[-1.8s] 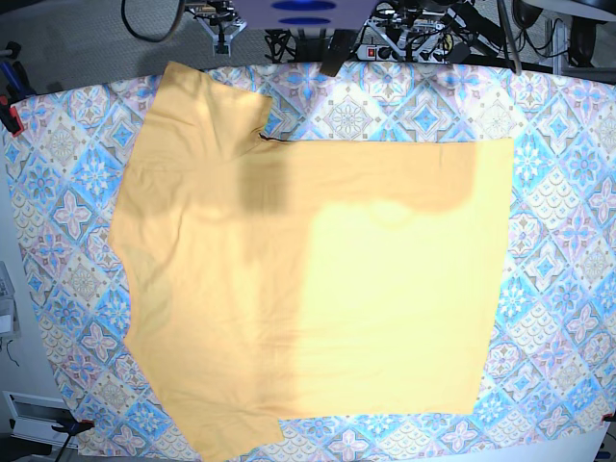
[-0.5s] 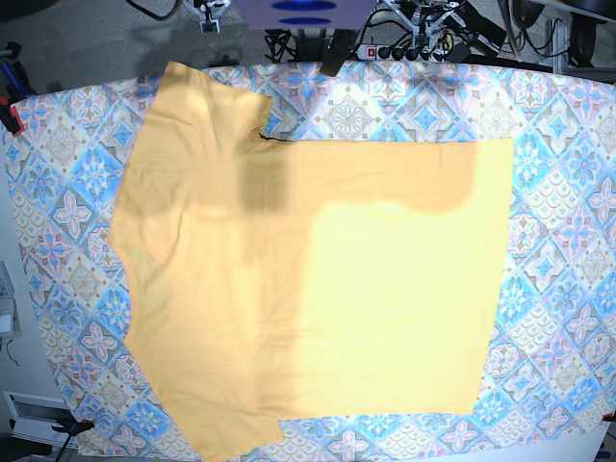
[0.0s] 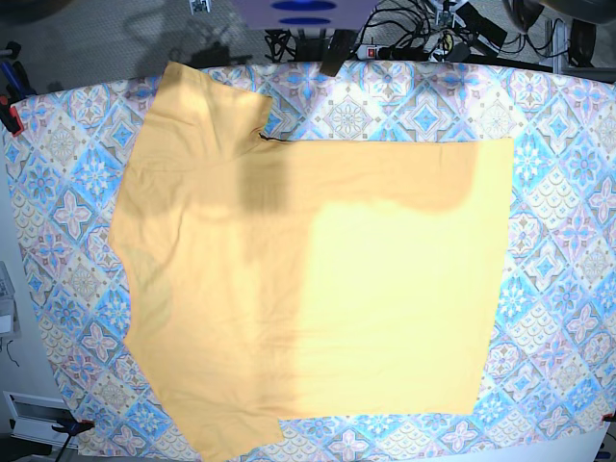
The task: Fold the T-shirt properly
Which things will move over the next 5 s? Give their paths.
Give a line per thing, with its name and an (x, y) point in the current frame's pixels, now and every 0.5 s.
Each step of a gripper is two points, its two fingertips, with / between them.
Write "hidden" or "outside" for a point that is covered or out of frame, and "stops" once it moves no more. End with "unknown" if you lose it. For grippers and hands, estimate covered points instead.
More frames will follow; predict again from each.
robot's left gripper: outside outside (446, 23)/(446, 23) (442, 44)/(442, 44) (461, 88)/(461, 88) (476, 112)/(476, 112) (477, 130)/(469, 133) (476, 138)/(469, 150) (475, 132)/(470, 145) (480, 133)/(476, 146) (489, 153)/(485, 167)
robot's right gripper: outside outside (177, 6)/(177, 6) (174, 26)/(174, 26) (170, 46)/(170, 46) (164, 71)/(164, 71) (162, 81)/(162, 81) stops

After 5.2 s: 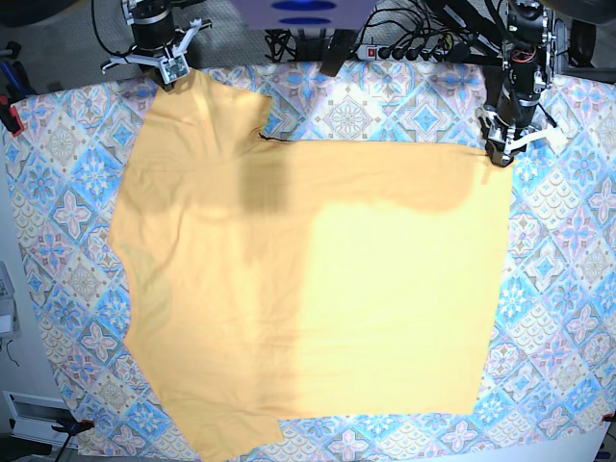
yellow T-shirt: (298, 269) (298, 269) (298, 269) (298, 269) (297, 269) (297, 269) (300, 261) (308, 244) (309, 245) (313, 266) (314, 281)
robot's left gripper: (486, 158)/(485, 164) (476, 152)/(476, 152) (474, 153)/(474, 154) (474, 153)/(474, 154) (474, 154)/(474, 154) (474, 153)/(474, 154) (473, 138)/(473, 139) (494, 111)/(494, 112) (504, 135)/(504, 135) (508, 182)/(508, 182) (512, 222)/(512, 223)
robot's right gripper: (162, 81)/(162, 81) (166, 88)/(163, 90) (189, 68)/(179, 73) (208, 67)/(195, 75) (217, 75)/(204, 83) (213, 84)/(209, 87) (212, 75)/(211, 75) (194, 66)/(193, 66) (192, 89)/(191, 90) (189, 152)/(188, 152) (183, 210)/(182, 210)

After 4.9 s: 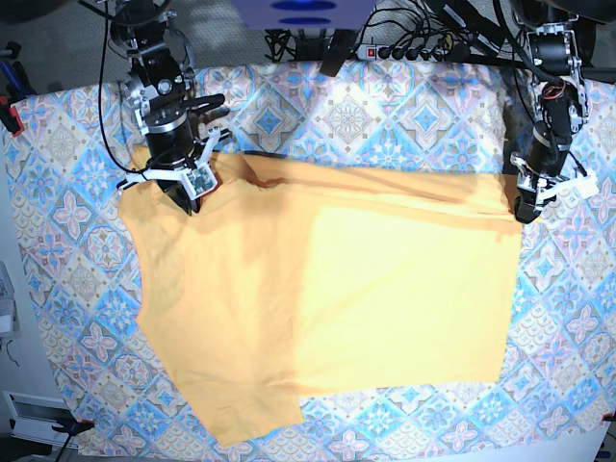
robot's left gripper: (511, 221)/(511, 221) (494, 236)/(494, 237) (490, 245)/(490, 245) (492, 250)/(492, 250) (501, 243)/(501, 243) (494, 226)/(494, 238) (494, 218)/(493, 230) (481, 182)/(480, 194) (479, 185)/(479, 198) (476, 197)/(476, 197) (476, 197)/(476, 197)
robot's right gripper: (184, 205)/(183, 206) (192, 229)/(192, 230) (201, 259)/(200, 259) (197, 264)/(196, 264) (203, 269)/(202, 270) (208, 262)/(194, 272) (198, 236)/(182, 245) (189, 199)/(174, 209) (188, 195)/(174, 206) (169, 186)/(154, 196) (161, 175)/(146, 184)

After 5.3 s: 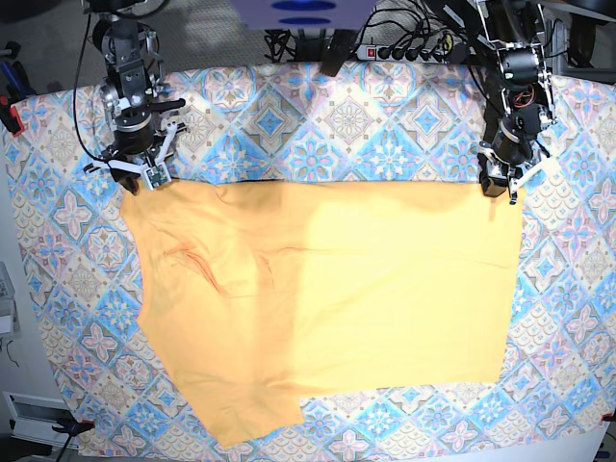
robot's right gripper: (148, 178)/(131, 185) (144, 172)/(128, 179) (154, 191)/(138, 190) (158, 178)/(147, 170) (158, 182)/(148, 174) (166, 202)/(156, 194) (155, 197)/(154, 196) (138, 173)/(138, 173) (142, 179)/(137, 170) (145, 196)/(141, 186) (153, 187)/(153, 186)

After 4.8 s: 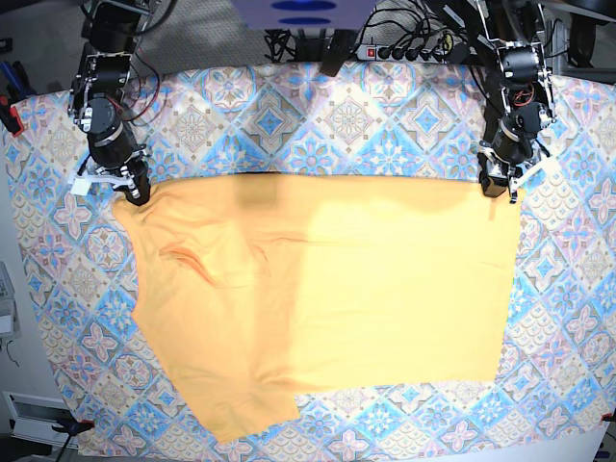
yellow T-shirt: (310, 287) (303, 274) (298, 245) (296, 228) (297, 215) (300, 203) stops
robot's left gripper: (476, 196)/(476, 196) (476, 182)/(476, 182) (473, 146)/(473, 147) (471, 117)/(471, 118) (470, 109)/(470, 110) (470, 85)/(469, 86) (470, 84)/(470, 84) (471, 85)/(470, 90) (478, 91)/(477, 97) (486, 121)/(485, 126) (483, 113)/(482, 118)
robot's right gripper: (153, 194)/(152, 193) (142, 169)/(141, 168) (134, 136)/(134, 135) (127, 115)/(127, 114) (127, 103)/(126, 102) (127, 92)/(126, 91) (126, 94)/(124, 91) (108, 83)/(106, 80) (93, 90)/(91, 86) (96, 129)/(93, 126) (94, 130)/(90, 127)

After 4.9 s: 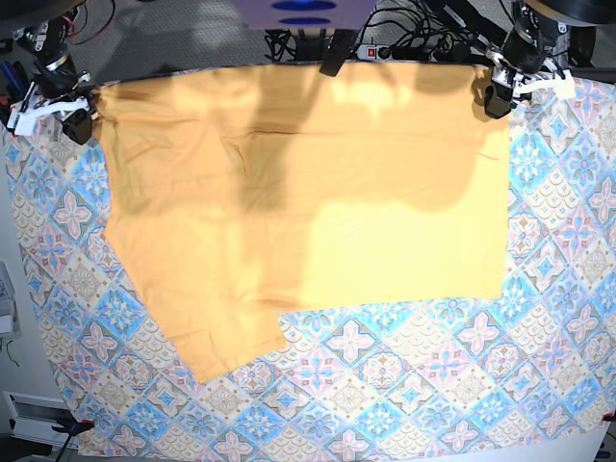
robot's left gripper: (482, 109)/(481, 114) (503, 196)/(502, 201) (537, 246)/(535, 251) (516, 260)/(505, 271) (527, 263)/(511, 284) (512, 263)/(497, 284) (498, 247)/(482, 267) (499, 242)/(483, 263) (472, 237)/(465, 246) (471, 236)/(471, 237) (484, 230)/(483, 231)
robot's right gripper: (94, 131)/(90, 128) (124, 186)/(115, 182) (156, 232)/(144, 232) (158, 241)/(146, 241) (158, 241)/(146, 241) (158, 239)/(146, 239) (159, 239)/(147, 239) (166, 237)/(154, 237) (164, 238)/(153, 237) (170, 238)/(158, 237) (163, 263)/(151, 262)

